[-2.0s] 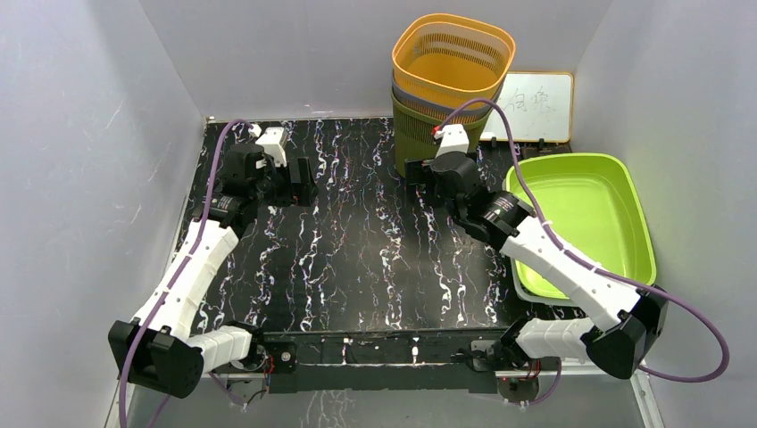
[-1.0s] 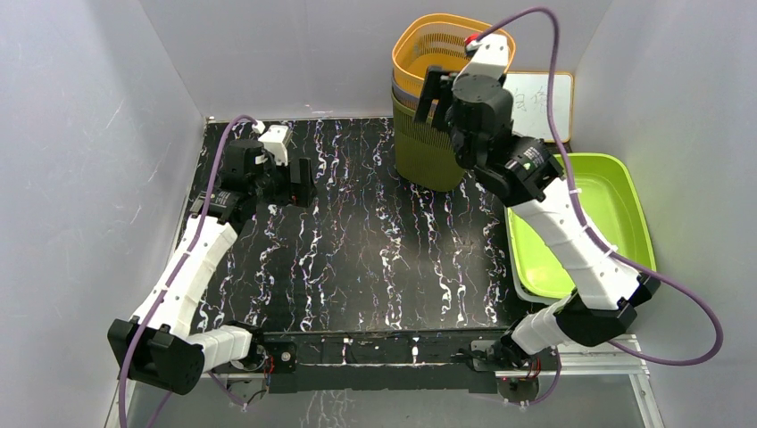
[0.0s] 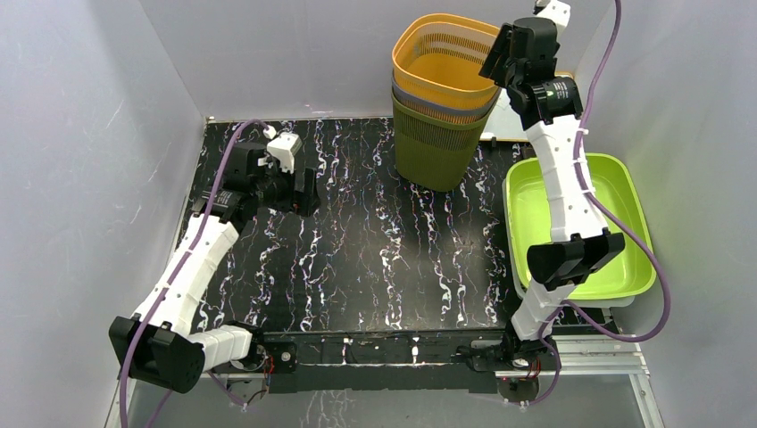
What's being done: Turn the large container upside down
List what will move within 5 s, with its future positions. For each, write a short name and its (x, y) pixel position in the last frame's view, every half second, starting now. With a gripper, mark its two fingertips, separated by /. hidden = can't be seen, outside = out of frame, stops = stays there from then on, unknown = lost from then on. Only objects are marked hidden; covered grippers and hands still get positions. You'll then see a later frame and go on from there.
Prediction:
orange basket: (446, 95) (446, 95) (441, 100) (443, 100) (456, 72) (453, 22) (430, 64) (395, 135) (367, 188) (343, 227) (345, 227)
olive green basket: (439, 125) (439, 125) (436, 132) (442, 139) stops
robot's left gripper: (288, 194)/(320, 202) (287, 197)/(320, 206) (287, 199)/(319, 208) (287, 198)/(319, 208) (284, 198)/(317, 207) (273, 183)/(309, 189) (218, 130)/(265, 127) (186, 115)/(236, 104) (202, 130)/(250, 120) (211, 142)/(258, 133) (218, 147)/(264, 141)
robot's right gripper: (492, 63)/(516, 72) (491, 74)/(502, 79) (500, 78)/(502, 79) (500, 72)/(503, 73) (526, 36)/(529, 38) outside (547, 9)/(549, 9) (466, 94)/(468, 95) (405, 146)/(407, 145) (386, 183)/(389, 182) (382, 174)/(402, 169)

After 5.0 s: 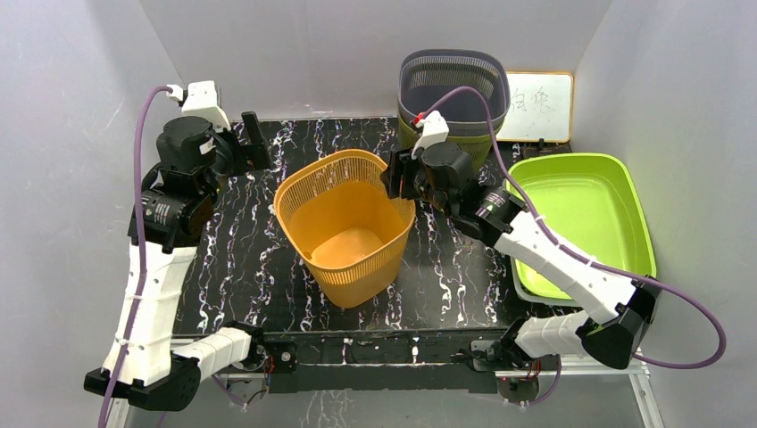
orange basket: (345, 227) (345, 227) (345, 227) (346, 227) (357, 226) (336, 227) (277, 236) (279, 233) (256, 230) (300, 206) (289, 208)
robot's left gripper: (218, 147)/(264, 141) (227, 158)/(271, 154) (226, 158)/(270, 153) (220, 157)/(265, 152) (204, 156)/(252, 149) (180, 133)/(230, 121) (183, 136)/(232, 124) (192, 137)/(240, 127) (198, 135)/(247, 127) stops
robot's right gripper: (382, 175)/(401, 170) (335, 202)/(353, 186) (312, 267)/(322, 249) (312, 276)/(319, 262) (310, 262)/(312, 260) (299, 243)/(301, 241) (295, 231)/(297, 230) (324, 217)/(325, 217) (297, 212)/(297, 212) (365, 196)/(365, 197) (354, 175)/(354, 176)

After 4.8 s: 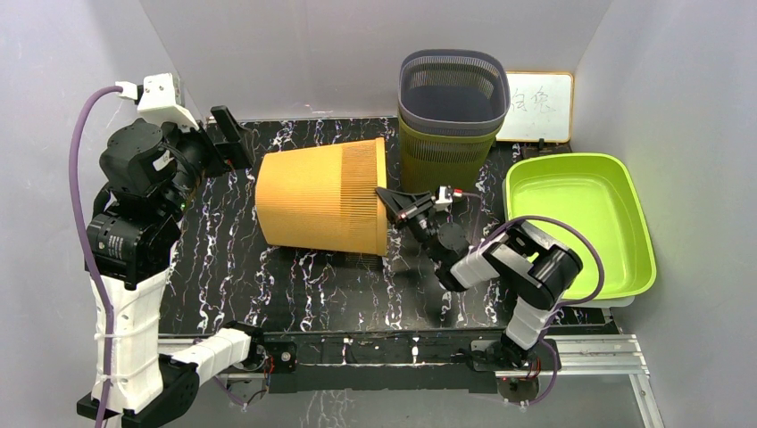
orange basket: (323, 197) (239, 224) (255, 210) (277, 205) (289, 210) (305, 214) (310, 216) (307, 215) (308, 214) (306, 174) (304, 123)
robot's left gripper: (201, 137)/(249, 131) (196, 128)/(245, 121) (195, 136)/(245, 129) (202, 146)/(251, 139) (209, 150)/(256, 144) (214, 154)/(261, 148) (218, 159)/(263, 154) (223, 165)/(267, 160) (219, 168)/(264, 163) (216, 177)/(261, 172) (229, 183)/(272, 180)
robot's right gripper: (376, 190)/(375, 191) (288, 182)/(287, 183) (325, 195)/(324, 197) (353, 205)/(352, 208) (367, 218)/(368, 223) (372, 220)/(376, 224) (379, 228)/(388, 233) (331, 293)/(345, 288) (298, 297)/(335, 286) (302, 230)/(338, 232) (305, 166)/(337, 171)

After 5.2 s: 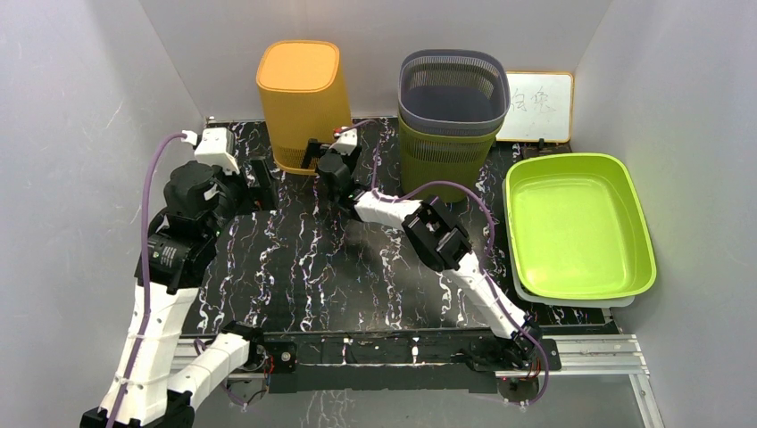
grey basket: (451, 119) (451, 119) (451, 119) (451, 119) (451, 119) (451, 119) (454, 119) (468, 127) (480, 111) (493, 92) (501, 61)
robot's left gripper: (235, 182)/(277, 180) (245, 186)/(286, 185) (246, 188)/(286, 186) (251, 196)/(290, 193) (250, 197)/(289, 194) (251, 204)/(289, 201) (251, 205)/(289, 203) (252, 209)/(290, 206) (252, 213)/(290, 210) stops
robot's right gripper: (309, 148)/(340, 152) (313, 142)/(343, 142) (308, 159)/(343, 152) (331, 102)/(375, 95) (387, 93)/(419, 87) (399, 100)/(415, 97) (403, 100)/(406, 99) (436, 88)/(439, 87) (435, 87)/(439, 86) (445, 68)/(449, 68) (503, 24)/(508, 24)

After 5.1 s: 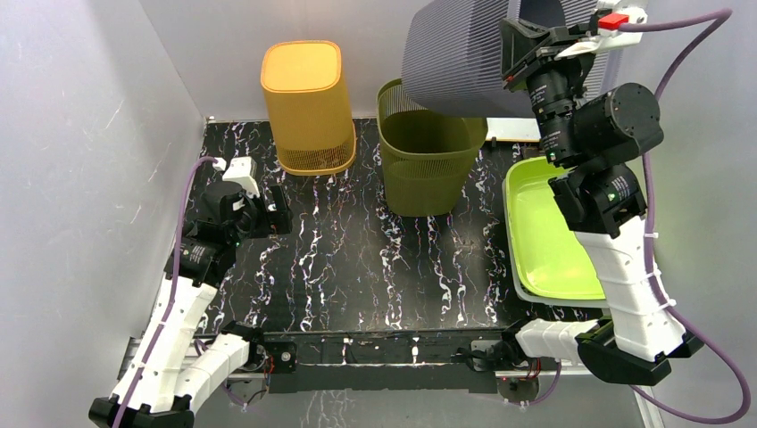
grey basket: (503, 54) (436, 70) (357, 121) (321, 168) (288, 207) (247, 223) (248, 229) (234, 227) (272, 197) (282, 194) (293, 200)
robot's left gripper: (253, 215)/(291, 212) (216, 145)/(261, 136) (144, 118)/(192, 104) (156, 107)/(202, 95) (157, 117)/(203, 107) (160, 126)/(207, 117) (161, 136)/(209, 128) (158, 128)/(208, 121) (165, 132)/(215, 125) (176, 141)/(225, 135) (185, 147)/(233, 140)
robot's right gripper: (506, 17)/(511, 17) (466, 32)/(469, 30) (405, 100)/(406, 98) (302, 169)/(304, 166) (291, 187)/(294, 186) (271, 202)/(273, 201) (294, 206)/(295, 207) (286, 204)/(285, 205) (350, 194)/(349, 195) (361, 208)/(361, 210) (366, 222)/(366, 225)

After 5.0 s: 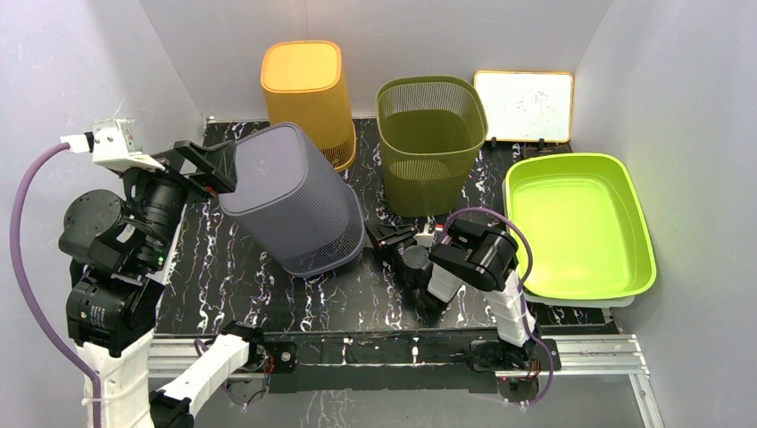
grey basket: (292, 200) (306, 205) (286, 206) (241, 195) (232, 193) (226, 189) (213, 174) (211, 151) (211, 151) (211, 148) (214, 131)
robot's left gripper: (185, 146)/(232, 140) (190, 150)/(236, 143) (193, 154)/(239, 147) (202, 159)/(247, 154) (213, 167)/(257, 161) (216, 170)/(260, 163) (211, 175)/(255, 168) (211, 192)/(252, 179) (210, 204)/(248, 187) (200, 195)/(235, 180) (213, 160)/(246, 155)
robot's right gripper: (366, 221)/(367, 225) (363, 228)/(366, 233) (348, 234)/(354, 237) (286, 214)/(293, 216) (298, 221)/(309, 219) (255, 260)/(284, 249) (234, 205)/(261, 203) (280, 170)/(303, 173) (276, 175)/(300, 164) (314, 173)/(343, 156) (339, 164)/(375, 149)

